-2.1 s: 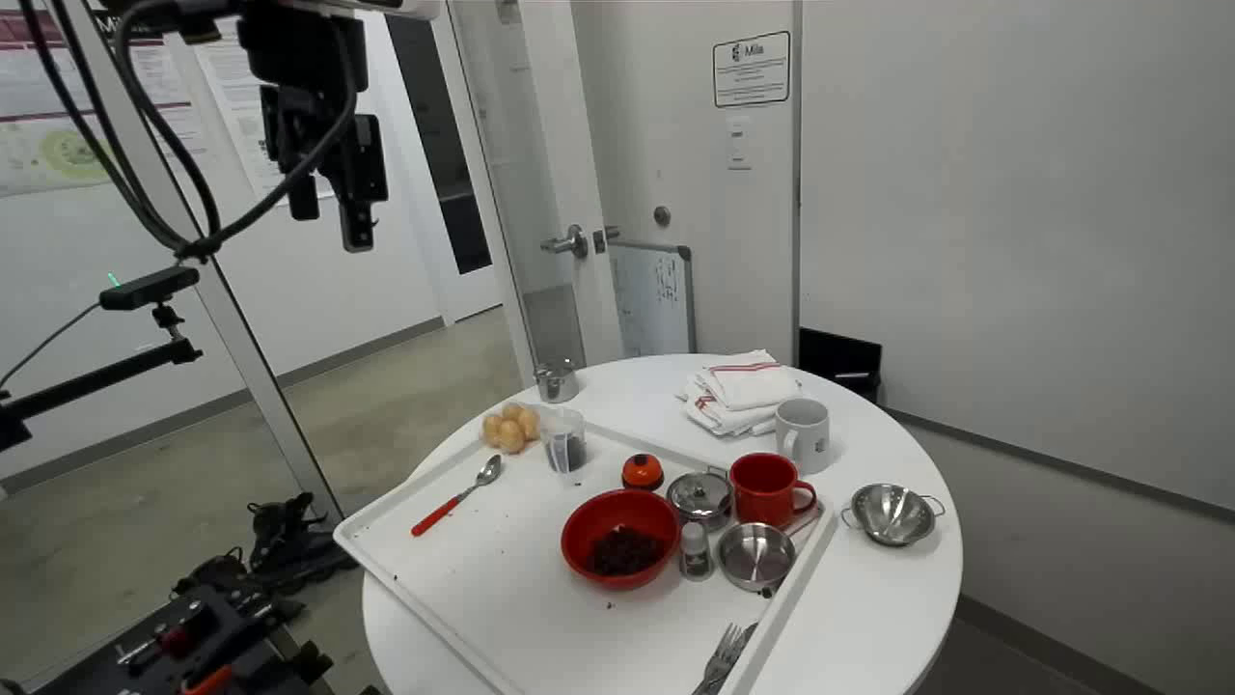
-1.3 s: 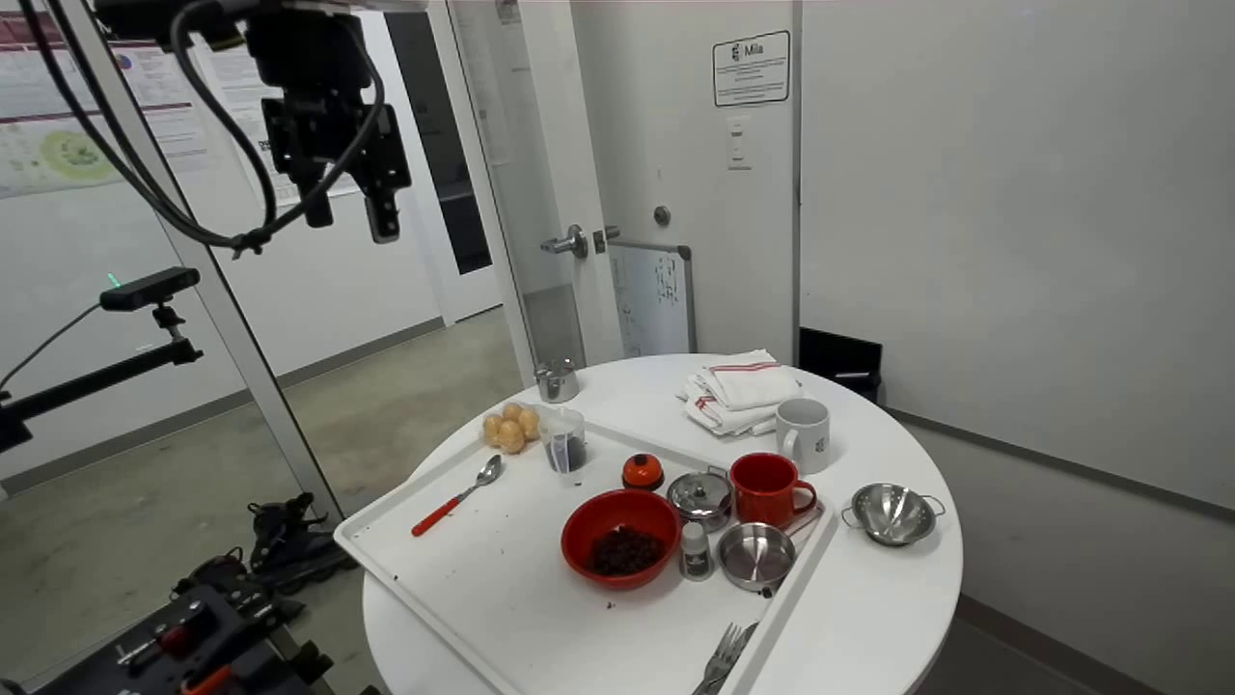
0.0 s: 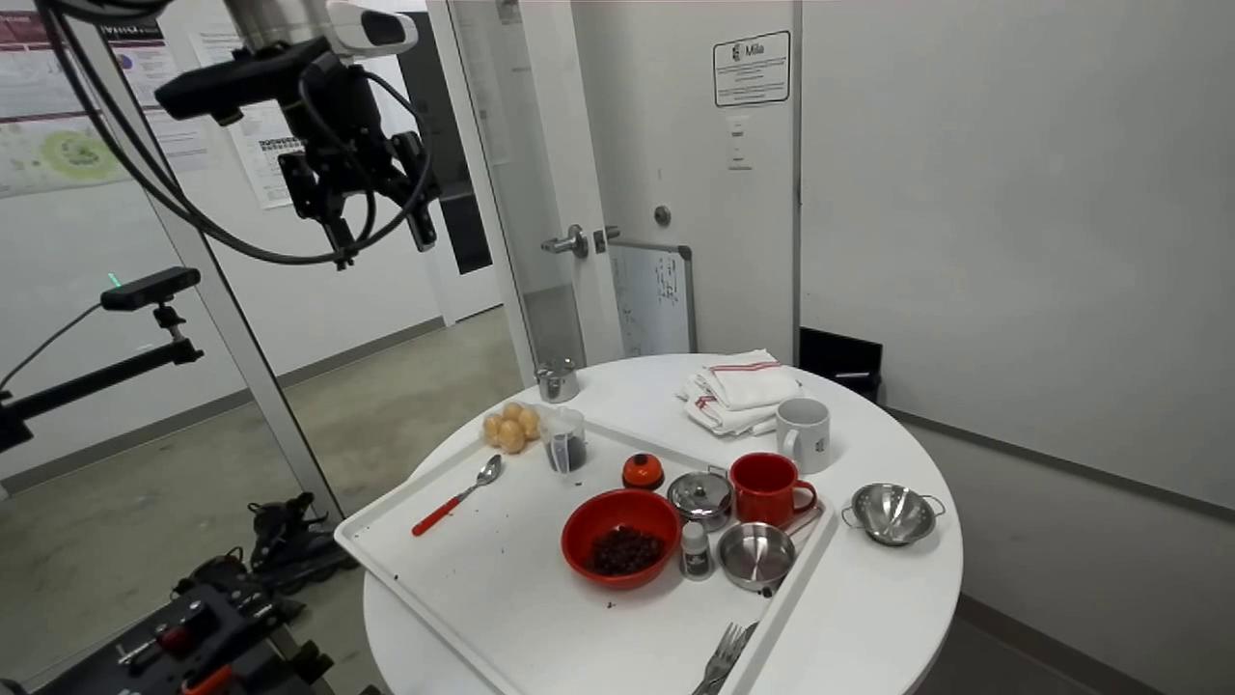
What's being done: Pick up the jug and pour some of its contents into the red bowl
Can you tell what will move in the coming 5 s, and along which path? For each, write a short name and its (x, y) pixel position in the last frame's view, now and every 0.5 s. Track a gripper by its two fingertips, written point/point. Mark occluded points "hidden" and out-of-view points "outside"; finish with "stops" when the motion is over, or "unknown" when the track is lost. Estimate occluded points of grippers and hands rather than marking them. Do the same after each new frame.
gripper: (430, 248)/(359, 257) (465, 261)/(395, 277) (486, 295)/(421, 308) (492, 319)/(427, 329) (503, 344)/(440, 355) (526, 369)/(466, 378) (538, 391)/(479, 397) (543, 405)/(486, 410) (569, 399)/(517, 406) (575, 401)/(522, 408) (600, 395)/(552, 413)

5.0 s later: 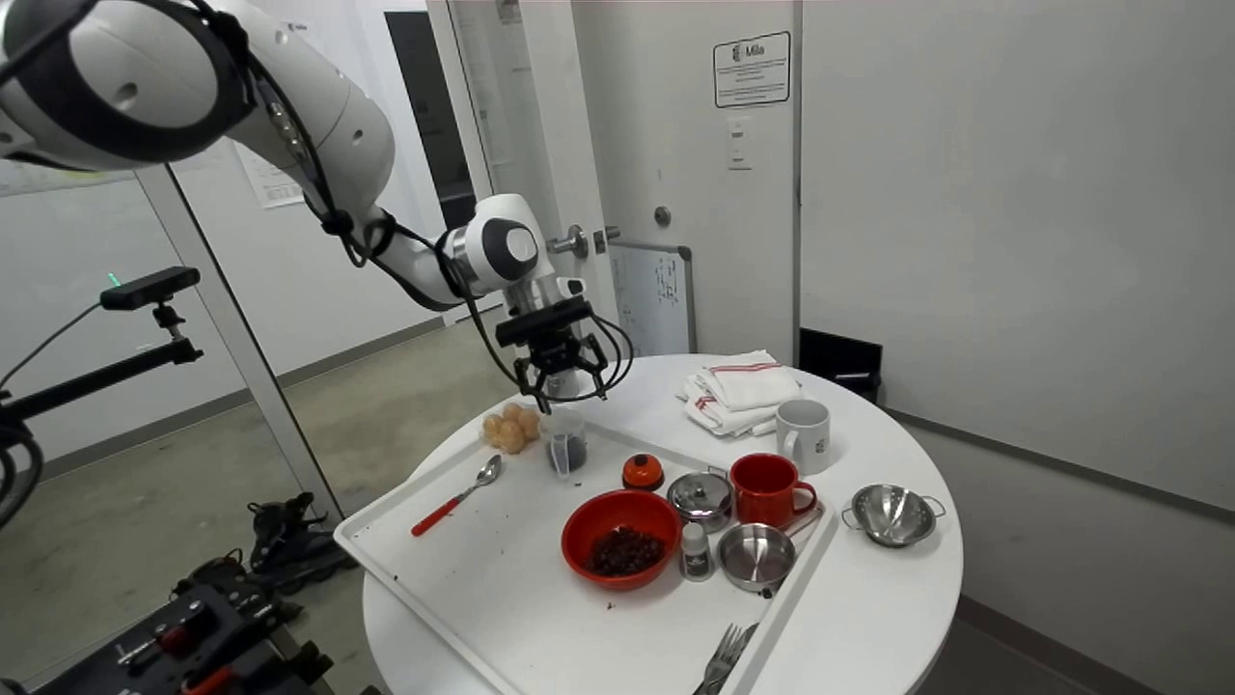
clear plastic measuring jug: (563, 442) (563, 442) (563, 442) (563, 442) (563, 444) (560, 443) (557, 442) (556, 435) (561, 402) (570, 389) (573, 390)
gripper: (600, 395)/(552, 413) (602, 402)/(555, 421) (589, 413)/(542, 430) (579, 424)/(530, 438) (576, 437)/(526, 448) (564, 449)/(542, 454) (561, 449)/(546, 452) (559, 446)/(544, 448) (565, 405)/(550, 407) (570, 393)/(555, 393) (567, 395)/(552, 394)

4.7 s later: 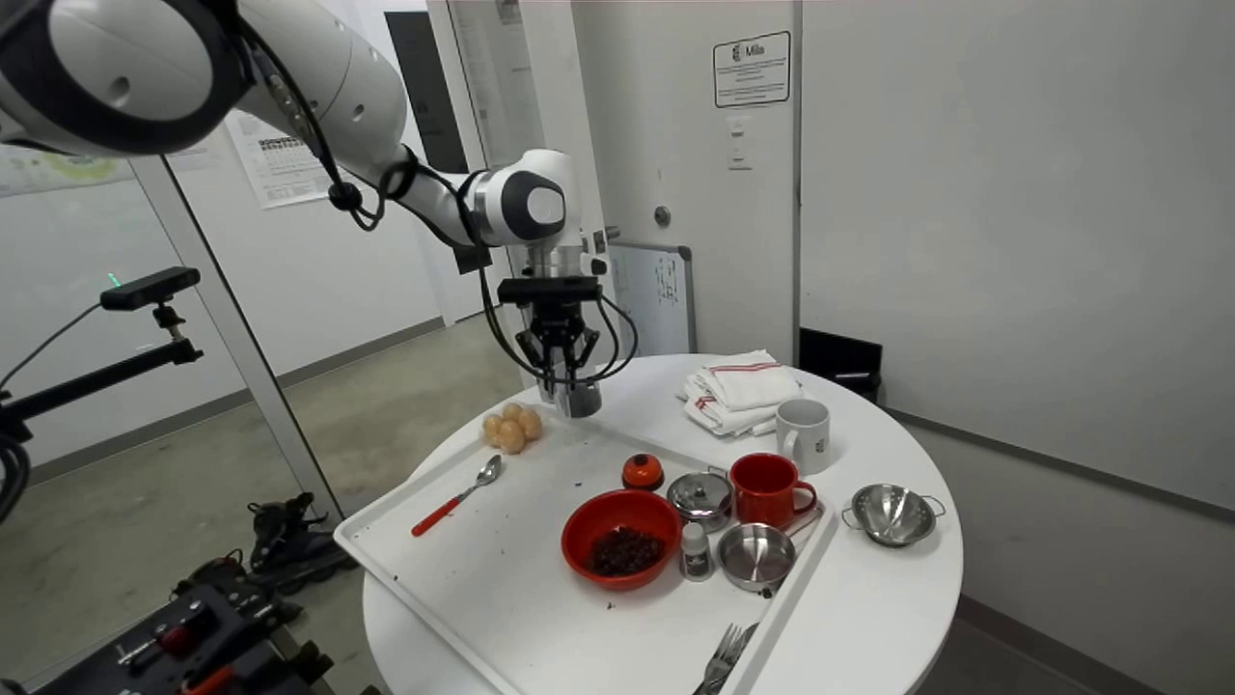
clear plastic measuring jug: (575, 390) (571, 390) (573, 407) (574, 426) (572, 434) (565, 434) (560, 434) (563, 429) (552, 456) (537, 476) (521, 479)
gripper: (571, 393)/(556, 394) (554, 391)/(541, 389) (548, 403)/(538, 398) (541, 430)/(535, 423) (535, 426)/(530, 418) (521, 408)/(522, 400) (528, 412)/(534, 403) (535, 398)/(546, 389) (527, 412)/(540, 403) (505, 444)/(519, 432) (484, 445)/(496, 432)

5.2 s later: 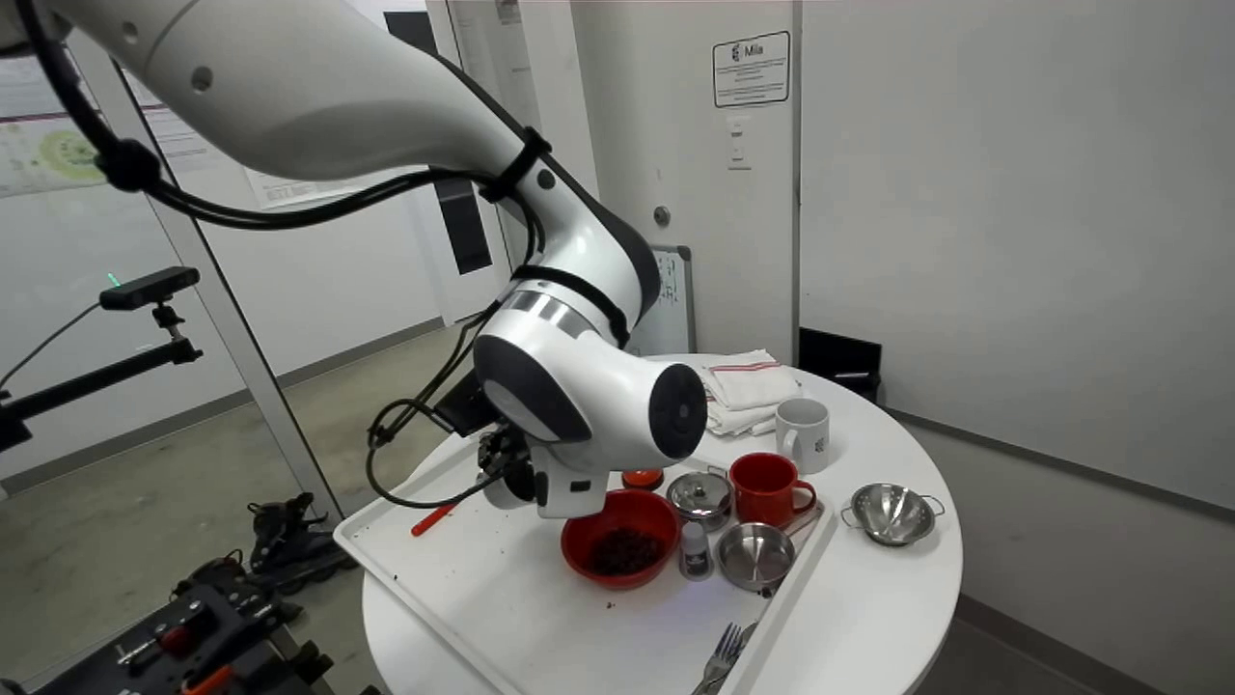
clear plastic measuring jug: (521, 479) (526, 461) (519, 429) (521, 426) (525, 421) (529, 417) (533, 411) (545, 413) (558, 414) (551, 422) (529, 437)
gripper: (484, 445)/(496, 432) (493, 429)/(505, 416) (494, 393)/(507, 381) (506, 393)/(521, 382) (519, 383)/(533, 373) (529, 373)/(543, 363) (536, 367)/(549, 358) (544, 368)/(557, 359) (561, 382)/(574, 373) (546, 383)/(558, 374) (495, 395)/(504, 385)

